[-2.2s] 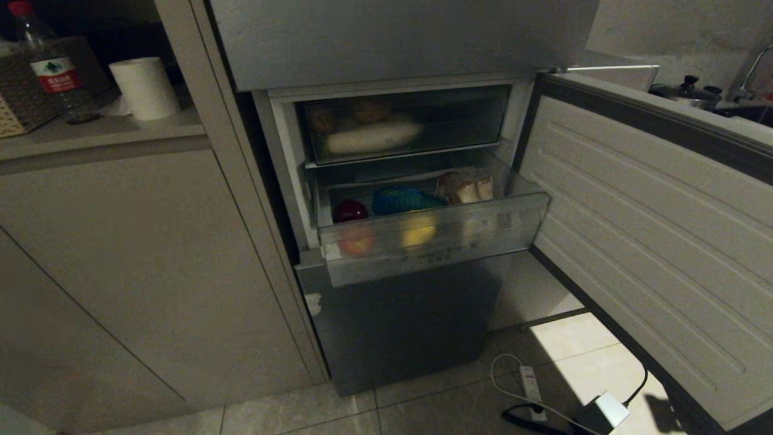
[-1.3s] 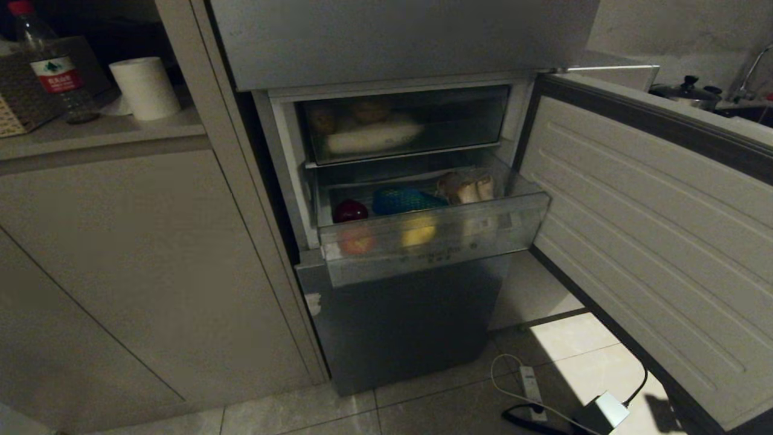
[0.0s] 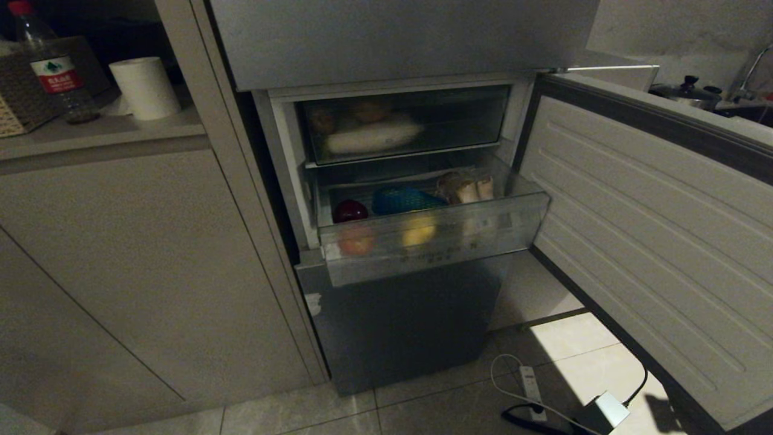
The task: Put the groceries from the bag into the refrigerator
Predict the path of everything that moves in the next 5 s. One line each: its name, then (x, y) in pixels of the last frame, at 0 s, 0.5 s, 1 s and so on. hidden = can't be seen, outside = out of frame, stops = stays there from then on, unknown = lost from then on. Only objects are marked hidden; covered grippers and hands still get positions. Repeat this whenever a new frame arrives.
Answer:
white radish in foam net and plastic wrap: hidden hidden hidden hidden hidden (600, 127) (562, 157) (514, 200) (493, 215) (470, 188) (438, 166)
robot's right gripper: outside outside outside outside outside (635, 86) (568, 134) (508, 173) (489, 192) (483, 183) (453, 142)

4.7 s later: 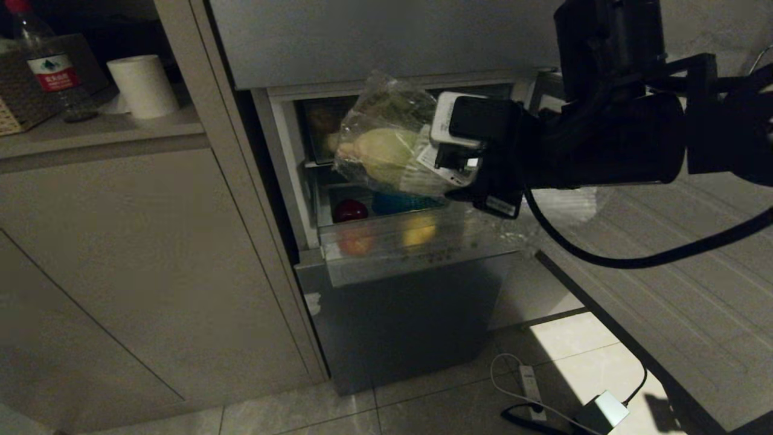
white radish in foam net and plastic wrap: (459, 175) (422, 160) (417, 172) (399, 189) (387, 192) (387, 216) (384, 215) (383, 214) (383, 214) (383, 214) (377, 193)
clear plastic fridge drawer: (423, 222) (423, 224) (425, 242) (426, 247) (426, 247) (426, 247) (426, 247) (426, 247) (426, 247) (426, 247) (412, 216)
yellow fruit: (418, 230) (418, 231) (419, 250) (420, 255) (420, 255) (417, 258) (414, 261) (414, 261) (414, 261) (414, 261) (395, 220)
robot's right gripper: (468, 159) (448, 147) (442, 160) (429, 175) (403, 178) (413, 175) (428, 179) (480, 240) (495, 296) (450, 264) (420, 211)

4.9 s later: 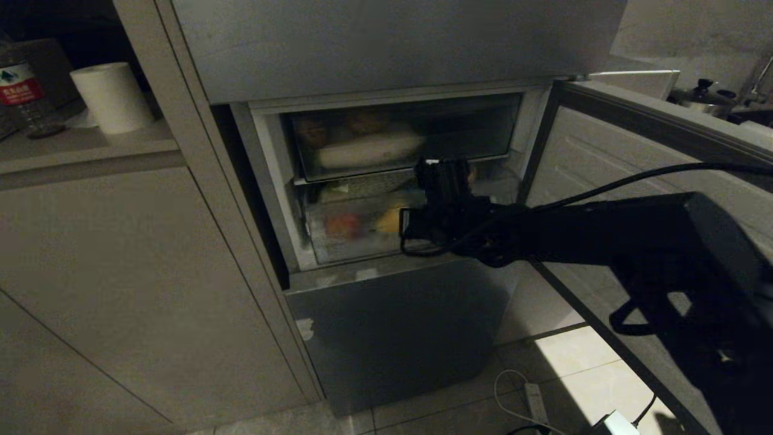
robot's right gripper: (420, 213) (442, 215) (452, 222) (438, 211) (444, 193) (449, 201) (469, 203) (479, 224) (544, 257) (669, 365) outside

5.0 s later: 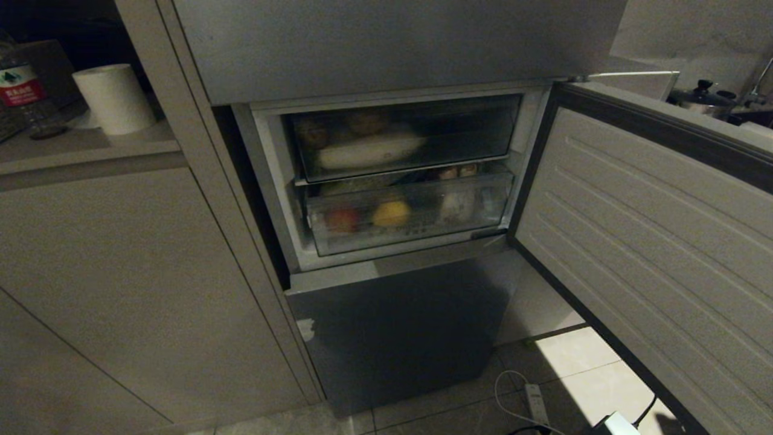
robot's left gripper: outside outside outside outside outside outside (178, 300) (312, 267) (339, 254) (344, 232) (342, 217)

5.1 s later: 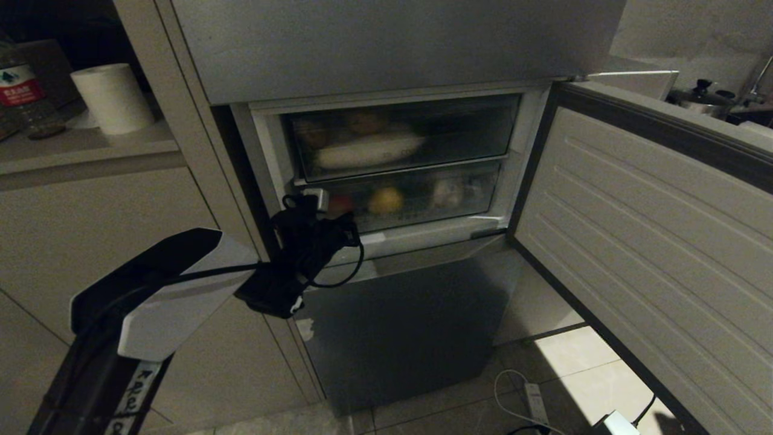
clear plastic fridge drawer: (402, 198) (402, 198) (402, 198) (403, 199) (403, 199) (403, 199) (403, 190) (403, 177) stops
yellow fruit: (385, 201) (385, 201) (385, 201) (385, 201) (385, 201) (385, 201) (387, 191) (389, 179) stops
robot's left gripper: (342, 216) (336, 218) (322, 225) (112, 275) outside outside outside stops

